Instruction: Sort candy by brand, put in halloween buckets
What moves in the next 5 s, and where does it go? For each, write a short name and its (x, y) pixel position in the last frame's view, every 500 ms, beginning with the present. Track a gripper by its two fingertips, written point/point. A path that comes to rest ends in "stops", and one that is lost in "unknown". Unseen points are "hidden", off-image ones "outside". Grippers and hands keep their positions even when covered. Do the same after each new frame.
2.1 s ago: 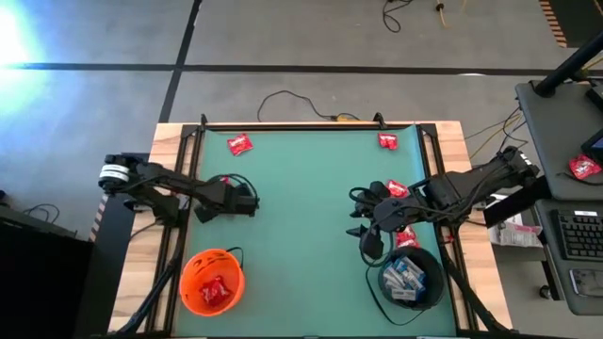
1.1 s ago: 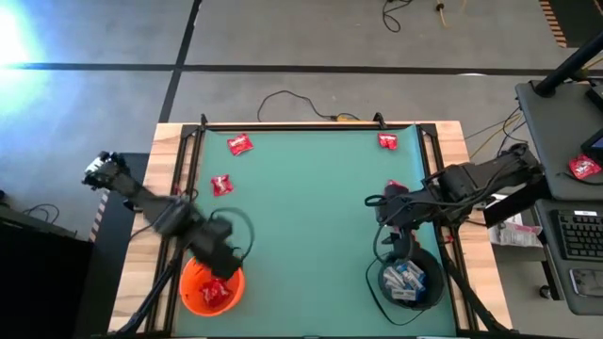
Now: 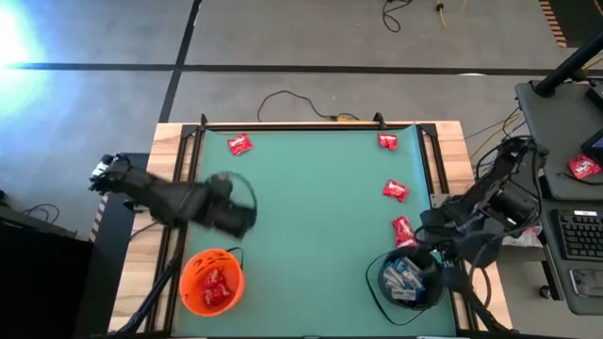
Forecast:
red candy packet: hidden (221, 185) hidden hidden hidden hidden hidden (258, 219) (244, 264) (236, 276) (236, 272)
robot's left gripper: (223, 209)/(237, 212) (231, 185)/(245, 186) (208, 189)/(225, 183) (217, 182)/(232, 175) (220, 181)/(235, 175) (225, 183)/(233, 180) (244, 175)/(245, 175) (260, 228)/(260, 228) (239, 281)/(239, 281) (217, 296)/(218, 297) (228, 294)/(228, 294)
robot's right gripper: (419, 275)/(414, 259) (401, 265)/(398, 248) (390, 249)/(389, 231) (389, 246)/(388, 229) (389, 255)/(389, 239) (388, 272)/(388, 256) (409, 282)/(406, 265) (411, 276)/(407, 259) (406, 293)/(399, 276) (409, 295)/(401, 277) (395, 266)/(391, 250)

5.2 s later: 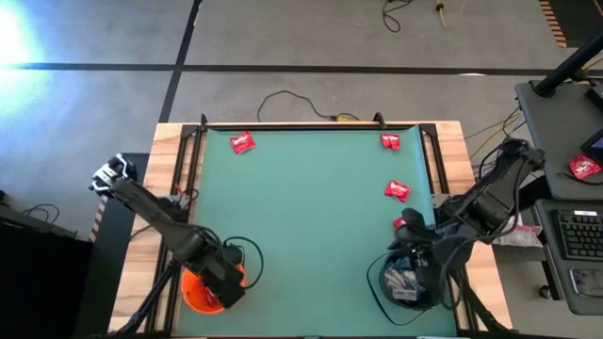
red candy packet: (236, 271) (227, 276) (219, 281) stops
red candy packet: (242, 142) (242, 142) (242, 142) hidden hidden hidden hidden hidden (231, 228) (211, 277) (216, 277)
robot's left gripper: (222, 289)/(223, 289) (211, 280)/(218, 288) (231, 211)/(247, 221) (240, 152)/(256, 150) (234, 155)/(247, 147) (234, 147)/(248, 140) (241, 145)/(246, 142) (257, 157)/(259, 157) (219, 270)/(219, 271) (206, 284)/(210, 287) (202, 249)/(207, 262)
robot's right gripper: (393, 267)/(390, 251) (394, 260)/(391, 243) (390, 251)/(387, 235) (380, 251)/(377, 234) (357, 211)/(361, 193) (350, 207)/(356, 190) (341, 216)/(348, 200) (347, 229)/(350, 211) (361, 241)/(359, 220) (357, 242)/(356, 220) (353, 205)/(364, 190)

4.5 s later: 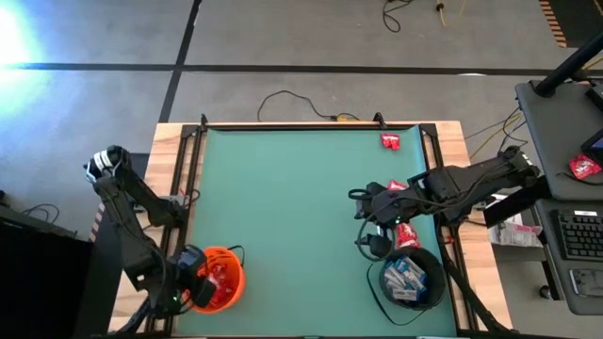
red candy packet: (211, 277) (216, 277) (220, 278) stops
red candy packet: (398, 190) (398, 190) (398, 190) (386, 189) (329, 185) (317, 183) stops
red candy packet: (402, 227) (402, 227) (402, 227) (402, 227) (402, 227) (402, 227) hidden hidden hidden (357, 225) (347, 222)
red candy packet: (407, 240) (407, 240) (407, 240) (407, 240) (407, 240) (407, 240) (407, 240) (407, 240) (400, 241) (377, 242) (329, 228)
robot's left gripper: (206, 284)/(210, 287) (202, 249)/(207, 262) (251, 208)/(253, 220) (263, 191)/(267, 202) (280, 193)/(286, 206) (297, 181)/(306, 192) (277, 172)/(284, 182) (286, 162)/(291, 173) (291, 165)/(295, 176) (295, 171)/(298, 183) (298, 173)/(300, 185)
robot's right gripper: (357, 242)/(356, 220) (353, 205)/(364, 190) (384, 181)/(403, 177) (385, 184)/(399, 187) (349, 177)/(360, 177) (388, 210)/(400, 205) (405, 221)/(409, 220) (408, 225)/(408, 225) (389, 236)/(389, 236) (393, 236)/(393, 236) (340, 213)/(340, 213)

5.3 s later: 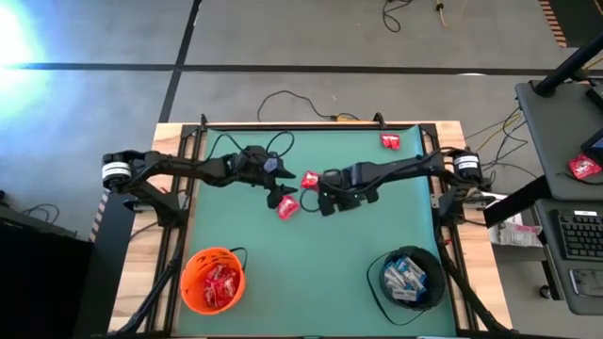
red candy packet: (314, 182) (313, 182) (312, 183) (308, 184) (296, 185) (272, 205) (245, 229) (218, 253) (217, 264) (220, 269) (220, 269)
robot's left gripper: (295, 178)/(297, 190) (308, 180)/(309, 193) (316, 175)/(317, 189) (307, 177)/(307, 190) (299, 191)/(299, 192) (261, 213)/(261, 214) (218, 258)/(218, 259) (218, 277)/(218, 282) (233, 237)/(236, 257) (262, 196)/(271, 210) (271, 185)/(282, 195)
robot's right gripper: (345, 208)/(345, 208) (339, 178)/(343, 176) (350, 179)/(360, 169) (356, 184)/(367, 171) (361, 181)/(370, 166) (346, 171)/(353, 155) (327, 188)/(333, 174) (315, 223)/(322, 208) (322, 218)/(328, 200) (327, 206)/(333, 187) (330, 191)/(335, 170)

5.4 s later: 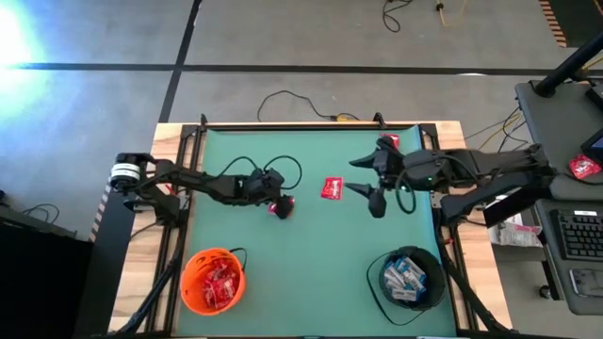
red candy packet: (281, 205) (281, 205) (281, 205) (282, 205) (271, 207) (246, 235) (217, 270) (213, 286) stops
robot's left gripper: (281, 186)/(291, 197) (287, 194)/(296, 206) (277, 194)/(288, 207) (276, 196)/(289, 208) (273, 203)/(278, 209) (236, 236)/(237, 239) (214, 275)/(215, 278) (214, 256)/(218, 272) (295, 188)/(304, 201) (319, 178)/(330, 189) (331, 182)/(340, 192)
robot's right gripper: (344, 183)/(349, 164) (356, 189)/(361, 175) (356, 190)/(363, 175) (356, 192)/(364, 177) (361, 183)/(369, 168) (358, 181)/(367, 165) (350, 171)/(360, 156) (350, 173)/(359, 159) (376, 185)/(382, 169) (376, 205)/(379, 188) (377, 204)/(383, 190)

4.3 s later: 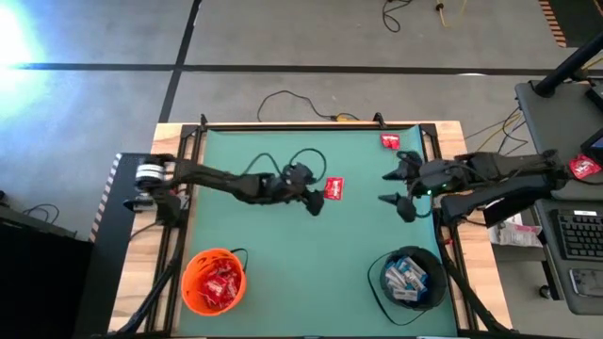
red candy packet: (333, 187) (333, 187) (333, 187) (277, 229) (241, 246) (214, 261) (220, 270) (218, 280) stops
red candy packet: (390, 140) (390, 140) (390, 140) (390, 140) hidden hidden (388, 141) hidden hidden (310, 205) (303, 208)
robot's left gripper: (316, 179)/(326, 190) (331, 179)/(341, 190) (331, 193)/(333, 195) (277, 229)/(277, 230) (210, 280)/(211, 282) (203, 270)/(206, 282) (226, 232)/(234, 249) (232, 194)/(240, 210) (232, 180)/(242, 195) (263, 201)/(270, 216) (285, 202)/(295, 217)
robot's right gripper: (379, 196)/(383, 178) (376, 205)/(382, 191) (386, 200)/(392, 184) (392, 200)/(393, 181) (373, 197)/(384, 185) (386, 142)/(395, 143) (394, 136)/(394, 136) (388, 140)/(388, 140) (354, 168)/(354, 168) (294, 193)/(294, 193) (344, 177)/(350, 170)

